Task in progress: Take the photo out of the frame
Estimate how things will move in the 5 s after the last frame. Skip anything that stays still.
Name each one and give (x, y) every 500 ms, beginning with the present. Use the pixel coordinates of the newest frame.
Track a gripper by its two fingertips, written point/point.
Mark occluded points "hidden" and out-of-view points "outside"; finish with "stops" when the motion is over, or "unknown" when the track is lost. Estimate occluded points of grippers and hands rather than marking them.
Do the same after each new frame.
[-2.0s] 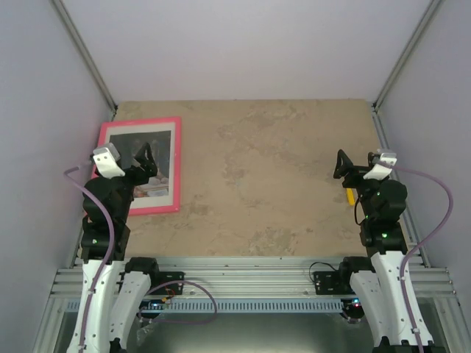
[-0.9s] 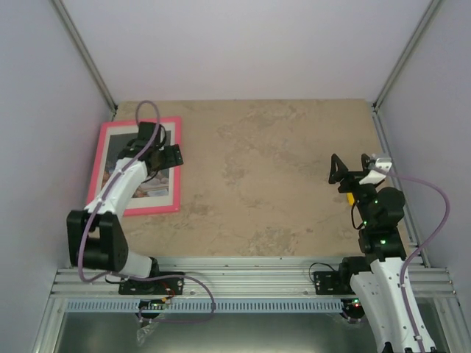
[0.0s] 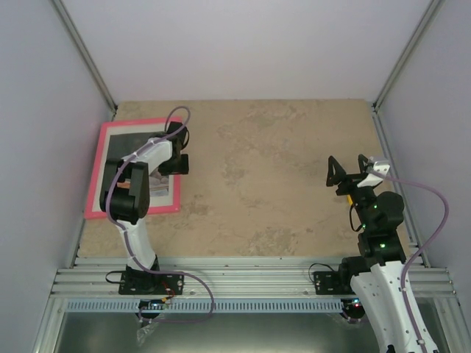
pink picture frame with cat photo: (137, 165) (141, 167) (156, 168) (197, 172) (219, 171) (224, 171) (227, 172) (230, 173) (232, 172) (245, 168) (253, 164)
robot's left gripper: (170, 173)/(182, 172) (175, 174)/(180, 174) (193, 179)/(198, 179) (230, 188)/(235, 189) (254, 189)/(258, 190) (256, 189)/(260, 190) (259, 192)/(264, 192) (262, 193)/(266, 193) (256, 184)/(270, 186) (235, 190)/(253, 196) (239, 199)/(258, 213)
robot's right gripper: (331, 157)/(359, 156) (330, 157)/(358, 156) (328, 158)/(356, 156) (320, 161)/(345, 160) (298, 172)/(316, 173) (275, 185)/(286, 190) (265, 177)/(273, 183) (262, 178)/(265, 181) (264, 176)/(266, 179) (280, 167)/(282, 170) (289, 159)/(291, 162)

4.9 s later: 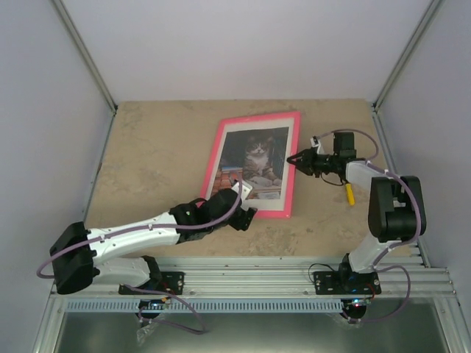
pink picture frame with cat photo: (252, 164) (255, 163) (255, 163) (255, 160) (255, 160) (254, 157) (245, 149) (232, 142) (220, 151) (228, 163) (230, 167)
robot's left gripper: (237, 197)/(256, 210) (258, 198)/(278, 216) (251, 204)/(269, 225) (250, 199)/(266, 216) (255, 197)/(267, 209) (258, 200)/(263, 205) (250, 194)/(256, 198) (232, 181)/(239, 183) (213, 187)/(219, 187) (212, 196)/(215, 194) (213, 202)/(214, 199)
robot's right gripper: (288, 160)/(290, 163) (292, 157)/(295, 160) (292, 156)/(295, 160) (292, 151)/(294, 154) (292, 149)/(294, 153) (291, 147)/(294, 151) (293, 130)/(300, 139) (301, 130)/(310, 134) (295, 160)/(304, 163) (275, 188)/(283, 196) (264, 195)/(270, 203)

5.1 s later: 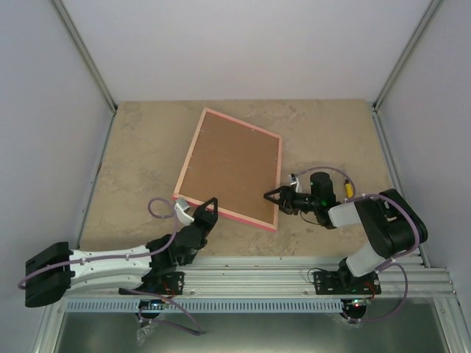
pink picture frame with cat photo: (231, 168) (230, 173) (242, 173) (251, 169) (250, 173) (248, 177) (249, 180) stops
robot's left gripper: (214, 202)/(216, 200) (212, 212)/(215, 204) (209, 222)/(214, 208) (198, 226)/(211, 213) (189, 207)/(209, 195) (199, 202)/(218, 193) (202, 205)/(220, 196) (194, 197)/(214, 189) (179, 190)/(201, 182) stops
robot's right gripper: (265, 196)/(269, 202) (267, 193)/(269, 196) (279, 188)/(280, 192) (288, 185)/(290, 188) (286, 189)/(288, 191) (283, 194)/(288, 198) (286, 198)/(295, 202) (303, 180)/(320, 184) (338, 178)/(357, 189) (338, 188)/(355, 198) (338, 192)/(348, 196)

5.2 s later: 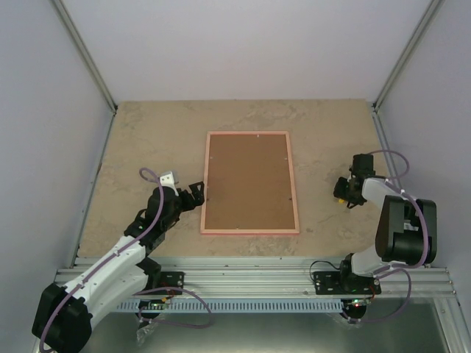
yellow-handled screwdriver: (341, 188) hidden hidden (260, 172) (232, 178) (229, 180) (229, 183) (227, 182) stops
robot's left gripper: (181, 189)/(203, 183) (191, 188)/(210, 183) (203, 183)/(219, 178) (219, 179)/(230, 173) (223, 176)/(231, 170) (226, 173)/(228, 171) (227, 176)/(227, 175) (223, 177)/(223, 175) (221, 174)/(220, 173) (220, 175)/(220, 173) (219, 180)/(219, 174)
robot's right gripper: (337, 192)/(346, 196) (336, 195)/(340, 196) (308, 181)/(313, 181) (262, 184)/(266, 182) (234, 189)/(238, 186) (232, 190)/(235, 187) (232, 193)/(238, 187) (229, 193)/(237, 184) (225, 187)/(231, 178) (225, 186)/(228, 181) (226, 186)/(228, 182)

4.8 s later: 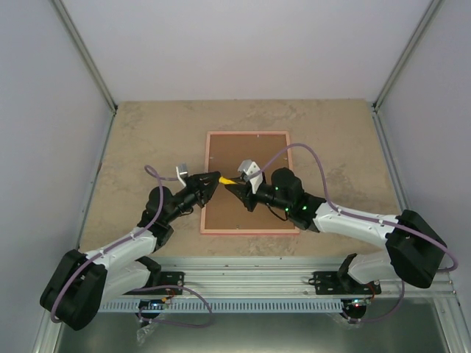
yellow-handled screwdriver: (224, 180) (229, 182) (234, 188) (228, 203) (229, 207) (228, 203) (226, 199) (228, 201) (231, 202) (231, 198) (231, 194)
robot's left gripper: (220, 176)/(220, 173) (211, 186)/(216, 177) (193, 190)/(208, 181) (197, 193)/(207, 189) (200, 192)/(205, 190) (202, 191)/(206, 189) (204, 189)/(207, 188) (204, 189)/(207, 188) (203, 190)/(208, 188) (205, 185)/(211, 182) (205, 173)/(212, 170)
robot's right gripper: (226, 186)/(228, 182) (234, 187)/(237, 183) (237, 193)/(240, 189) (233, 209)/(235, 205) (231, 211)/(233, 207) (228, 208)/(230, 205) (227, 203)/(230, 200) (229, 204)/(232, 201) (232, 206)/(235, 203) (232, 203)/(235, 200) (233, 198)/(236, 195)

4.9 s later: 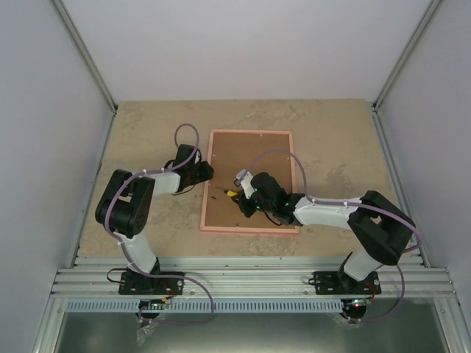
pink picture frame with cat photo: (251, 180) (251, 185) (251, 189) (252, 191) stops
yellow-handled screwdriver: (231, 194) (232, 189) (233, 183) (228, 179) (225, 176) (225, 174) (229, 168) (230, 168) (232, 171) (232, 174) (229, 169)
robot's right gripper: (233, 198)/(236, 195) (238, 195)/(241, 193) (235, 187)/(238, 184) (230, 182)/(233, 180) (226, 179)/(229, 177) (227, 177)/(230, 175) (229, 171)/(233, 169) (230, 172)/(234, 170) (232, 175)/(236, 174) stops

